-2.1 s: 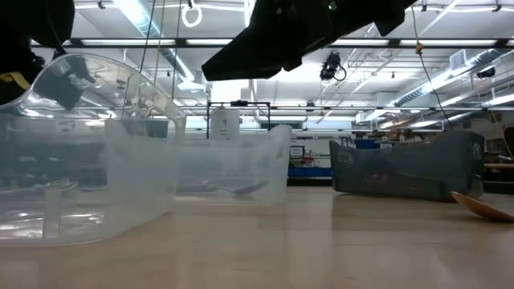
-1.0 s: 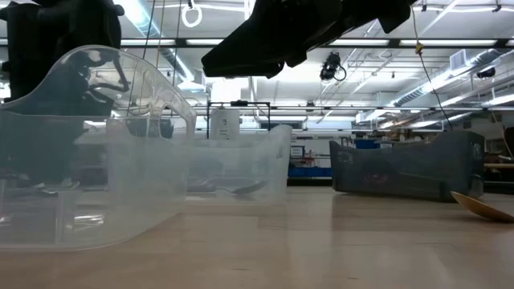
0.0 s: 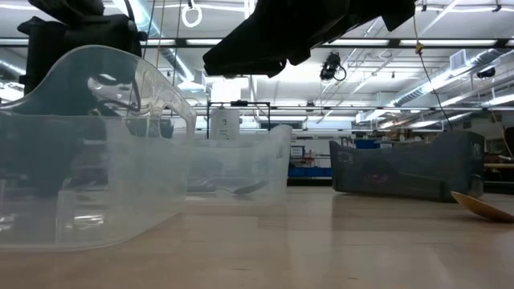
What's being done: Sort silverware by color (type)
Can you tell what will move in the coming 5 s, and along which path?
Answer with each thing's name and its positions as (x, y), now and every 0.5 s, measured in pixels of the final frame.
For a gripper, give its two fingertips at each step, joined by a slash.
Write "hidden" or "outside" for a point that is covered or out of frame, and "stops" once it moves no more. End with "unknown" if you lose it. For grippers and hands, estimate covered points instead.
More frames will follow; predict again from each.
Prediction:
frosted translucent plastic bin: (204, 167) (204, 167) (204, 167) (204, 167) (204, 167) (204, 167) (204, 167) (210, 168) (218, 168) stops
silver metal spoon: (42, 189) (60, 184) (82, 161) (115, 114) (154, 85) (183, 79) (205, 91) (211, 124) (214, 160) (229, 189) (229, 189)
robot's left gripper: (45, 199)/(47, 200) (73, 183)/(74, 184) (92, 155)/(92, 155) (128, 110)/(128, 110) (174, 78)/(174, 78) (199, 78)/(199, 78) (214, 85)/(213, 85) (221, 136)/(221, 136) (220, 149)/(216, 152) (218, 108)/(210, 114) (169, 102)/(165, 103)
robot's right gripper: (207, 60)/(207, 68) (208, 62)/(208, 70) (214, 77)/(217, 80) (220, 75)/(224, 77) (243, 77)/(246, 81) (267, 75)/(271, 77) (297, 65)/(302, 69) (308, 61)/(313, 67) (305, 64)/(310, 69) (307, 67)/(313, 70) (268, 54)/(270, 59)

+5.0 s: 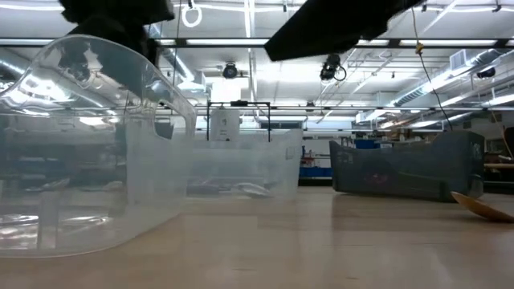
brown wooden spoon: (124, 189) (124, 189) (124, 189) (124, 189) (124, 189) (124, 189) (126, 187) (133, 175) (140, 162) (150, 145) (164, 105)
robot's left gripper: (169, 102)/(165, 103) (145, 138)/(144, 141) (149, 154)/(153, 156) (149, 162)/(155, 165) (148, 166)/(154, 168) (148, 173)/(155, 175) (137, 187)/(143, 191) (138, 190)/(139, 191) (151, 169)/(151, 169) (168, 126)/(168, 126) (165, 114)/(165, 114)
robot's right gripper: (268, 54)/(270, 59) (237, 73)/(240, 76) (230, 72)/(233, 77) (233, 76)/(236, 80) (233, 73)/(236, 77) (234, 75)/(237, 80) (234, 72)/(237, 77) (234, 70)/(237, 75) (235, 72)/(238, 77) (239, 79)/(245, 82) (240, 78)/(245, 81)

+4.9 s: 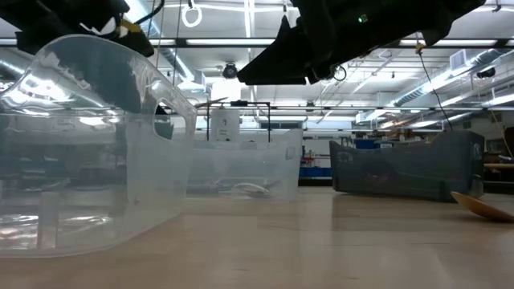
clear plastic bin: (87, 161) (87, 161) (87, 161) (87, 161) (87, 161) (88, 161) (92, 161) (92, 161) (92, 162) (94, 165) (96, 167)
brown wooden spoon: (165, 114) (159, 71) (149, 55) (87, 59) (76, 77) (74, 90) (76, 106) (78, 122) (81, 154) (83, 180) (84, 201)
robot's left gripper: (167, 117)/(167, 117) (149, 76)/(148, 75) (138, 59)/(138, 57) (45, 53)/(44, 50) outside (18, 112)/(17, 110) (12, 115)/(10, 114) outside outside outside outside
robot's right gripper: (240, 78)/(245, 81) (246, 79)/(253, 81) (245, 78)/(251, 79) (242, 72)/(244, 72) (264, 58)/(257, 56) (299, 70)/(282, 67) (313, 86)/(295, 84) (330, 81)/(307, 80) (330, 80)/(307, 79) stops

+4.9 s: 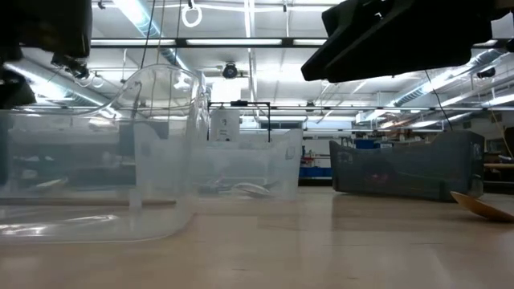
iridescent metal spoon: (124, 189) (124, 189) (124, 189) (124, 189) (124, 189) (124, 189) (124, 189) (126, 186) (134, 175) (141, 164) (173, 121)
robot's left gripper: outside (97, 92)/(100, 83) (122, 115)/(127, 117) (98, 150)/(99, 156) (118, 167)/(120, 171) (132, 171)/(136, 175) (131, 173)/(137, 175) (118, 190)/(124, 191) (124, 192)/(125, 192) (144, 178)/(145, 178) (189, 117)/(189, 116)
robot's right gripper: (328, 77)/(306, 77) (342, 69)/(313, 73) (366, 80)/(334, 89) (402, 71)/(361, 83) (406, 79)/(366, 89) (428, 85)/(382, 96) (444, 82)/(395, 93) (440, 82)/(393, 93) (404, 88)/(367, 93) (370, 100)/(343, 100) (362, 78)/(341, 80)

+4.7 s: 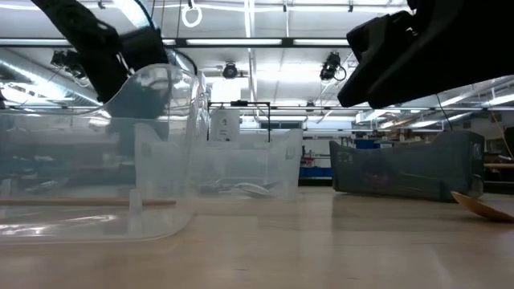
frosted translucent plastic bin: (218, 166) (218, 166) (218, 166) (218, 166) (218, 166) (218, 166) (218, 166) (235, 167) (251, 167) (257, 168) (257, 168)
silver metal spoon: (229, 189) (229, 189) (229, 189) (229, 189) (229, 189) (229, 189) (229, 189) (244, 190) (260, 190) (267, 190) (267, 190)
iridescent metal spoon: (145, 159) (192, 96) (231, 44) (237, 37) (243, 31) (248, 36) (256, 47) (277, 63) (295, 61) (315, 54) (364, 91)
robot's left gripper: (156, 160)/(157, 160) (211, 84)/(211, 84) (232, 36)/(233, 35) (240, 2)/(240, 1) (250, 1)/outside (251, 7)/(251, 5) (244, 35)/(246, 25) (212, 70)/(214, 62) (206, 78)/(208, 68) (204, 85)/(206, 74) (203, 87)/(204, 73)
robot's right gripper: (370, 104)/(343, 104) (333, 52)/(321, 58) (253, 15)/(256, 26) (227, 21)/(235, 37) (226, 18)/(231, 30) (229, 36)/(230, 38) (238, 63)/(238, 65) (266, 100)/(267, 101) (293, 86)/(293, 88) (315, 72)/(316, 75) (377, 111)/(378, 113)

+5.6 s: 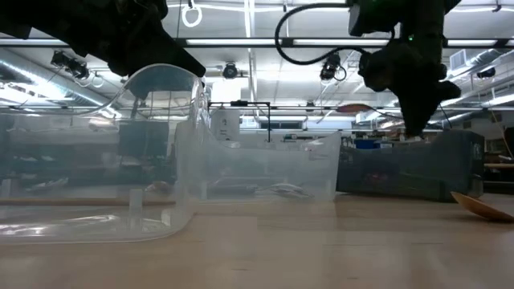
iridescent metal spoon: (394, 116) (413, 113) (422, 130) (416, 168) (414, 176) stops
robot's left gripper: (203, 86)/(204, 72) (204, 85)/(204, 73) (207, 77)/(207, 66) (207, 77)/(207, 66) (204, 84)/(204, 74) (198, 109)/(198, 101) (204, 97)/(204, 84) (205, 97)/(205, 85) (203, 103)/(203, 94) (203, 103)/(203, 95) (203, 94)/(200, 83)
robot's right gripper: (413, 134)/(416, 135) (426, 119)/(430, 121) (435, 138)/(439, 139) (423, 148)/(434, 152) (385, 121)/(396, 128) (352, 100)/(356, 108) (384, 77)/(381, 88) (429, 99)/(419, 114) outside/(493, 183) outside outside

